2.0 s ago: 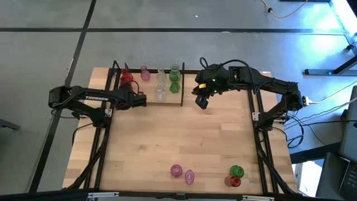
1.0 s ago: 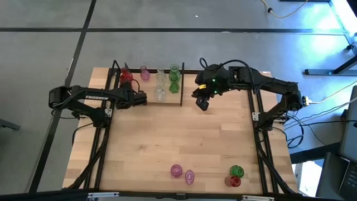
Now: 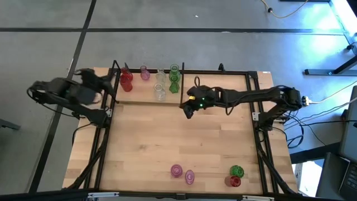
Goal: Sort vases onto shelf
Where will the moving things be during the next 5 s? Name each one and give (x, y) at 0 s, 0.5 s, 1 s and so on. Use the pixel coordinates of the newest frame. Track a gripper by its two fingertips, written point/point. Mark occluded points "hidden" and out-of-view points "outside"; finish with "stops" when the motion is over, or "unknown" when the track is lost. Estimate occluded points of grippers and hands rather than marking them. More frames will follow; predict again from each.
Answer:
red glass vase: (233, 181) (233, 181) (233, 181) (233, 181) (233, 181) (233, 181) (233, 181) (233, 181) (233, 181) (231, 181) (217, 167)
robot's left gripper: (114, 75)/(114, 75) (104, 72)/(104, 72) (104, 73)/(104, 73) (105, 74)/(105, 74) (105, 75)/(105, 75) (105, 75)/(105, 75) (107, 79)/(107, 79) (112, 83)/(112, 83) (119, 85)/(119, 85) (119, 85)/(119, 85) (123, 88)/(123, 88)
robot's right gripper: (180, 106)/(181, 105) (176, 107)/(176, 107) (178, 99)/(178, 99) (179, 97)/(179, 97) (178, 101)/(178, 101) (203, 119)/(204, 117) (231, 154)/(234, 148) (239, 181)/(241, 173) (236, 182)/(239, 175) (235, 179)/(235, 179) (222, 166)/(222, 166)

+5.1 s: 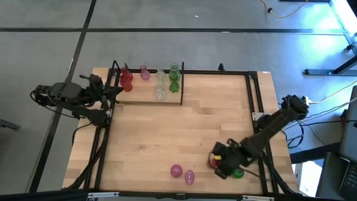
red glass vase: (214, 163) (199, 140) (185, 119) (182, 120) (174, 119) (173, 119) (173, 117) (173, 117) (171, 115) (162, 109) (148, 98)
robot's left gripper: (124, 88)/(124, 88) (136, 102)/(136, 102) (151, 118)/(151, 118) (167, 115)/(168, 121) (174, 113)/(175, 124) (177, 115)/(178, 126) (178, 114)/(178, 123) (177, 113)/(178, 121) (176, 111)/(177, 119) (167, 107)/(169, 115) (147, 90)/(153, 96)
robot's right gripper: (218, 161)/(218, 161) (202, 138)/(202, 138) (189, 118)/(189, 118) (187, 118)/(187, 118) (181, 116)/(181, 116) (178, 116)/(178, 116) (180, 116)/(180, 116) (180, 116)/(180, 116) (179, 114)/(179, 114) (176, 112)/(178, 110) (185, 106)/(186, 103)

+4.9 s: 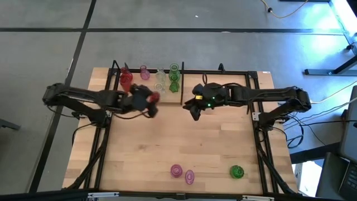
red glass vase: (151, 98) (134, 97) (130, 98) (127, 95) (124, 94) (123, 93) stops
robot's left gripper: (154, 93)/(160, 100) (128, 91)/(135, 92) (125, 93)/(131, 94) (121, 90)/(129, 91) (119, 90)/(126, 90) (117, 90)/(125, 89) stops
robot's right gripper: (183, 107)/(185, 104) (186, 105)/(188, 102) (190, 107)/(192, 103) stops

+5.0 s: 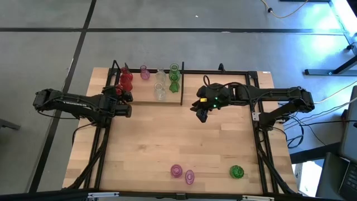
robot's left gripper: (115, 90)/(125, 89) (115, 89)/(125, 89) (115, 88)/(124, 87) (113, 84)/(123, 83) (114, 83)/(123, 84) (113, 97)/(113, 97) (119, 103)/(119, 103) (119, 99)/(119, 99) (121, 96)/(121, 96) (121, 94)/(121, 94) (123, 99)/(123, 99)

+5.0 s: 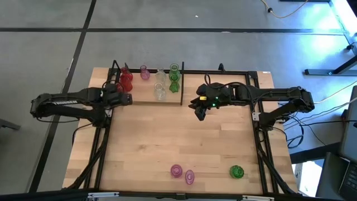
robot's left gripper: (123, 99)/(123, 99) (138, 115)/(138, 115) (139, 136)/(139, 136) (145, 128)/(145, 128) (145, 127)/(145, 127) (145, 127)/(145, 127) (145, 127)/(145, 127) (148, 127)/(148, 127) (155, 142)/(155, 142) (166, 141)/(166, 141) (172, 167)/(171, 168)
robot's right gripper: (189, 106)/(191, 103) (189, 107)/(190, 104) (188, 123)/(189, 119) (191, 135)/(191, 131) (190, 145)/(189, 140) (185, 158)/(184, 153) (178, 165)/(177, 159) (181, 173)/(180, 166) (182, 168)/(181, 161) (189, 156)/(189, 149) (198, 150)/(198, 143)

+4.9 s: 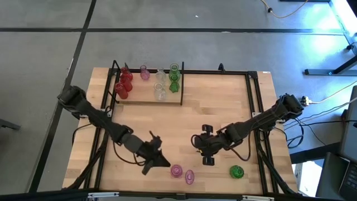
pink glass vase: (176, 171) (176, 171) (176, 171) (176, 171) (175, 172) (174, 169) (169, 171) (160, 175) (151, 178) (144, 182) (137, 185)
robot's left gripper: (169, 166)/(169, 166) (181, 161)/(180, 170) (176, 157)/(176, 164) (175, 163)/(176, 169) (173, 168)/(173, 170) (170, 163)/(170, 164) (164, 155)/(164, 155) (153, 159)/(153, 159) (142, 169)/(142, 169) (139, 168)/(142, 169) (133, 170)/(138, 171)
robot's right gripper: (197, 151)/(197, 144) (207, 148)/(207, 141) (217, 141)/(219, 134) (222, 143)/(224, 136) (222, 142)/(224, 135) (221, 140)/(223, 133) (220, 139)/(223, 132) (208, 158)/(210, 151) stops

